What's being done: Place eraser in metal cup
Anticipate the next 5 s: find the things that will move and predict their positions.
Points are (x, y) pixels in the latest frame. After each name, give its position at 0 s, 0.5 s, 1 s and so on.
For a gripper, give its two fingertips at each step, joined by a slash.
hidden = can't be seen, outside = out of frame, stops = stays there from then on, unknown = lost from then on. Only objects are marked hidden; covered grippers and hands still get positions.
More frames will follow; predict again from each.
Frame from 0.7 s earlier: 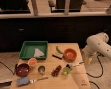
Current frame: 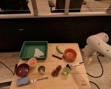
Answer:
robot's right gripper: (87, 65)/(83, 52) (87, 65)/(83, 52) (85, 64)/(82, 52) (81, 63)/(77, 51) (78, 62)/(73, 50) (75, 61)/(70, 50) (73, 61)/(68, 50) (72, 60)/(67, 50) (70, 60)/(66, 50) (69, 60)/(64, 50) (68, 60)/(63, 51)

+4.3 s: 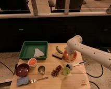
robot's right gripper: (70, 60)/(65, 50) (68, 60)/(63, 51) (67, 60)/(62, 51) (66, 61)/(61, 52) (65, 61)/(60, 52) (65, 62)/(60, 53) (65, 62)/(60, 53) stops

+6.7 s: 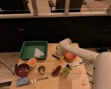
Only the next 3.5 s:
robot's right gripper: (61, 61)/(57, 52) (60, 61)/(56, 52) (60, 62)/(57, 53) (60, 61)/(57, 54) (58, 58)/(57, 57) (57, 58)/(57, 57) (58, 57)/(58, 56) (58, 55)/(58, 55)

